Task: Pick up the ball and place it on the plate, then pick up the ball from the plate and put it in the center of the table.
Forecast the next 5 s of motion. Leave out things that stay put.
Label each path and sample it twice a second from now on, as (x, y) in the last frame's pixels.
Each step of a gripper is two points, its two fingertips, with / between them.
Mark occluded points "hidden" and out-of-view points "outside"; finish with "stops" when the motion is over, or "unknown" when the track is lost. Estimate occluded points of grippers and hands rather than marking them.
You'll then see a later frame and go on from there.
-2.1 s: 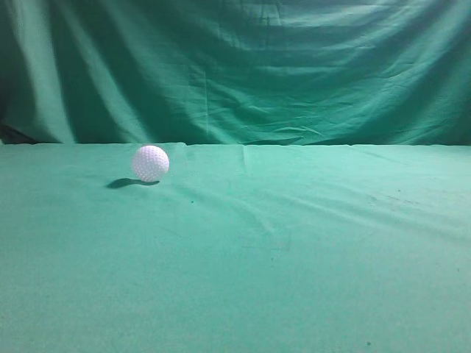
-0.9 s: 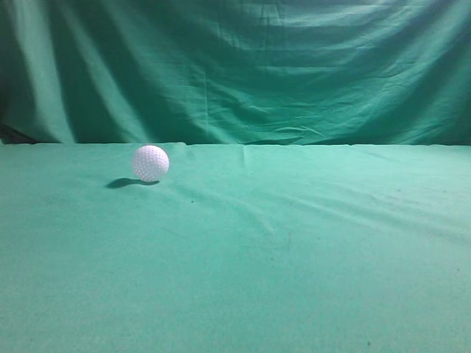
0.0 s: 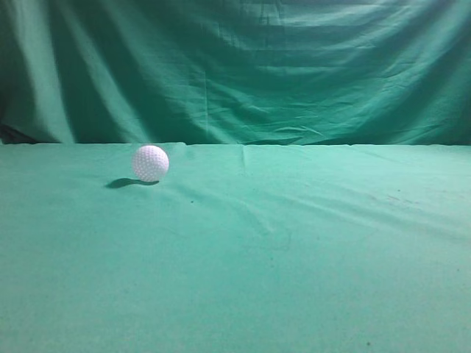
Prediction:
white dimpled ball: (150, 163) (150, 163) (150, 163) (150, 163) (150, 163) (150, 160) (146, 145) (102, 46) hidden hidden hidden
left black gripper: outside outside outside (90, 82)/(107, 76) (112, 127)/(165, 129) (129, 152)/(179, 160) (133, 151)/(167, 164) (91, 63)/(127, 63) outside outside outside

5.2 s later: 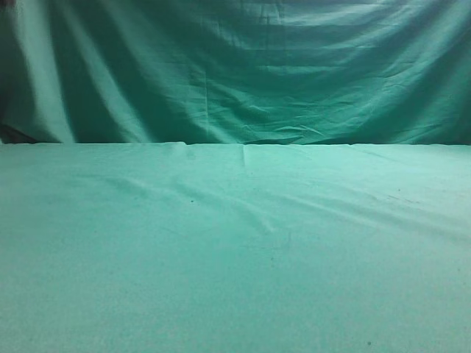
white dimpled ball: hidden (105, 185) (252, 199) (374, 205) (416, 200) (397, 198) (380, 196) (380, 196) (380, 196) (384, 191) (243, 79)
right black gripper: outside outside outside outside outside outside outside (414, 86)/(447, 93) (344, 187)/(411, 176) (363, 211)/(409, 194) (222, 89)/(261, 90)

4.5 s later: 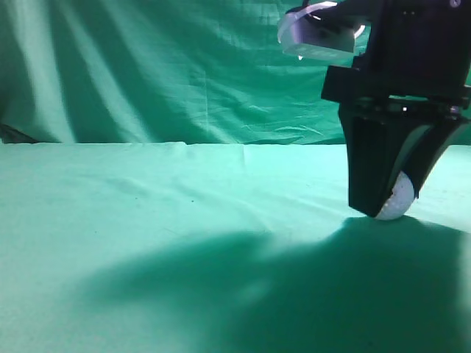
white dimpled ball: (384, 191) (238, 74) (169, 120) (150, 159) stops
right black gripper: (364, 212)/(409, 195) (216, 84)/(255, 85) (147, 131)/(186, 129) (121, 172)/(174, 163) outside outside outside outside outside outside outside

